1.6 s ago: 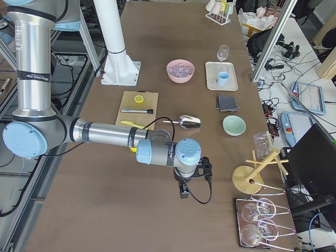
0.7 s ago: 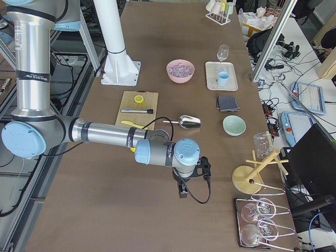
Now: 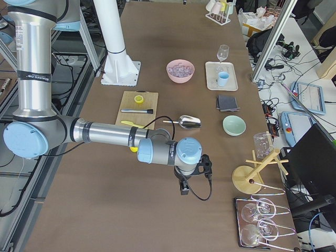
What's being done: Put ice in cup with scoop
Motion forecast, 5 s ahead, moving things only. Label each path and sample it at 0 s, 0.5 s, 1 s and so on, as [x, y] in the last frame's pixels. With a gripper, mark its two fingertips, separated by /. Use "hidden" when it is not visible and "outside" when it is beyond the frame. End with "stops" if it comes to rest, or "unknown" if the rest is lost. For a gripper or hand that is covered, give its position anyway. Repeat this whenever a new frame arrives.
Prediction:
metal scoop: [186, 122] hidden hidden [186, 122] [186, 122] [186, 122] [186, 122] [186, 123] [186, 123] [188, 117] [192, 107]
robot's left gripper: [184, 1]/[184, 5] [184, 10]/[183, 14] [186, 22]/[183, 25] [180, 36]/[174, 37] [178, 40]/[170, 40] [177, 47]/[168, 46] [178, 54]/[168, 54] [183, 62]/[173, 61] [186, 65]/[175, 64] stops
robot's right gripper: [179, 171]/[181, 190] [186, 150]/[186, 167] [184, 134]/[183, 149] [182, 120]/[178, 134] [173, 112]/[170, 124] [169, 116]/[168, 128] [169, 116]/[168, 128] [168, 118]/[168, 128] [168, 122]/[167, 126] [167, 118]/[167, 121] [170, 107]/[170, 110]

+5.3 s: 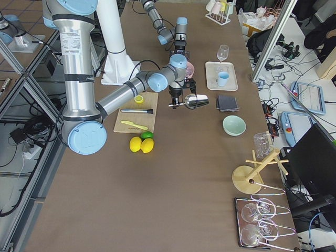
metal scoop: [193, 101] [192, 92] [191, 83] [188, 77] [188, 73] [187, 73] [185, 72] [183, 73] [181, 74] stops
robot's right gripper: [174, 105]/[175, 108] [179, 102]/[182, 104] [182, 94]/[185, 95] [183, 91]/[186, 91] [187, 83]/[191, 83] [188, 78]/[192, 78] [186, 75]/[190, 76] [183, 77]/[186, 77] [180, 78]/[184, 78] [179, 79]/[183, 80] [178, 79]/[182, 80]

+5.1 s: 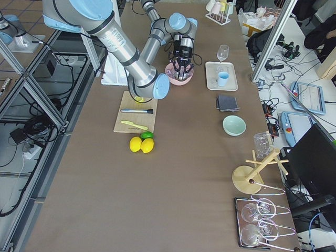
metal scoop: [181, 75] [181, 75] [182, 74] [182, 74] [183, 74] [184, 75] [186, 75] [188, 75] [189, 74] [189, 73] [190, 72]
robot's right gripper: [178, 79]/[181, 80] [179, 79]/[182, 79] [181, 77]/[184, 78] [181, 77]/[184, 78] [181, 78]/[184, 79] [181, 80]/[184, 81] [183, 82]/[186, 82] [180, 83]/[183, 83] [180, 84]/[183, 84] stops

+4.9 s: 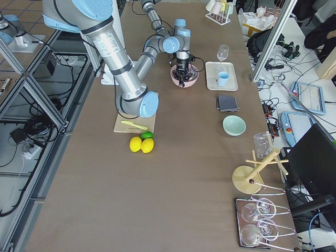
metal scoop: [189, 72] [191, 70] [193, 68] [198, 67] [204, 67] [214, 73] [216, 72] [214, 71] [210, 69] [211, 69] [213, 69]
robot's left gripper: [183, 69]/[172, 68] [183, 69]/[172, 68] [183, 69]/[172, 68] [183, 69]/[172, 68] [182, 65]/[171, 64] [182, 54]/[171, 54] [185, 44]/[174, 45] [189, 35]/[179, 36] [192, 25]/[185, 28] [193, 18]/[187, 21] [189, 7]/[187, 12]
robot's right gripper: [180, 86]/[183, 87] [181, 85]/[183, 86] [181, 81]/[184, 82] [183, 76]/[186, 77] [192, 79]/[194, 81] [200, 84]/[202, 86] [204, 77]/[205, 79] [198, 70]/[200, 72] [196, 69]/[197, 71] [198, 69]/[200, 71] [201, 67]/[202, 68]

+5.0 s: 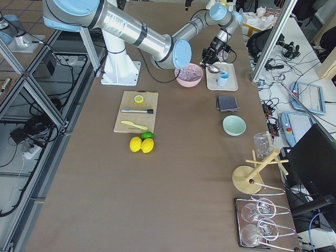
metal scoop: [213, 69] [214, 76] [215, 82] [214, 90] [205, 107] [201, 122] [199, 134] [199, 146] [201, 150] stops
robot's left gripper: [189, 8]/[187, 12] [189, 2]/[187, 6] outside/[186, 3] outside/[186, 0] stops
robot's right gripper: [201, 67]/[202, 69] [203, 67]/[205, 68] [207, 74]/[209, 76] [196, 90]/[196, 92] [184, 107]/[184, 109] [178, 122]/[178, 124] [178, 136]/[178, 139] [179, 149]/[179, 151] [180, 152]/[180, 156] [182, 148]/[182, 161] [182, 148]/[182, 161]

